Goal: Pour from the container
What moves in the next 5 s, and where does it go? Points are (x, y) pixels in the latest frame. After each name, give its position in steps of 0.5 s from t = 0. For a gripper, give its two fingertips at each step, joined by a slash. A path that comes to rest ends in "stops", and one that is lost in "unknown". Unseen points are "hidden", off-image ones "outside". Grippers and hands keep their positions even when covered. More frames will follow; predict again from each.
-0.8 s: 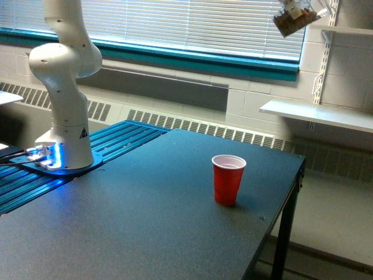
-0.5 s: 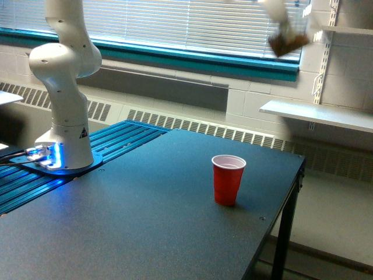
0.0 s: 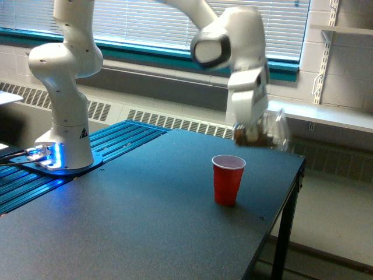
clear plastic container: (262, 130) (259, 127) (240, 128) (225, 129) (213, 131) (206, 132) (207, 133) (206, 136) (208, 136) (209, 135) (209, 133)
pile of brown almonds: (251, 138) (249, 135) (231, 137) (217, 138) (206, 139) (199, 139) (201, 140) (202, 143) (203, 142) (205, 141) (206, 140)
gripper: (259, 131)/(260, 130) (253, 135)/(254, 134) (240, 130)/(241, 130) (222, 133)/(222, 132) (209, 135)/(210, 134) (204, 136)/(205, 136) (205, 136)/(205, 136) (204, 139)/(204, 139) (204, 140)/(204, 140) (208, 137)/(208, 137) (206, 135)/(206, 135)

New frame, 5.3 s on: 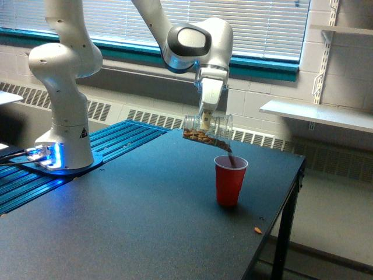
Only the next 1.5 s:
clear plastic container: (208, 131) (211, 127) (213, 124) (212, 121)
pile of brown almonds: (206, 139) (209, 138) (228, 185) (228, 190)
gripper: (205, 133)/(205, 133) (207, 129)/(206, 129) (209, 125)/(208, 126) (207, 123)/(206, 123)

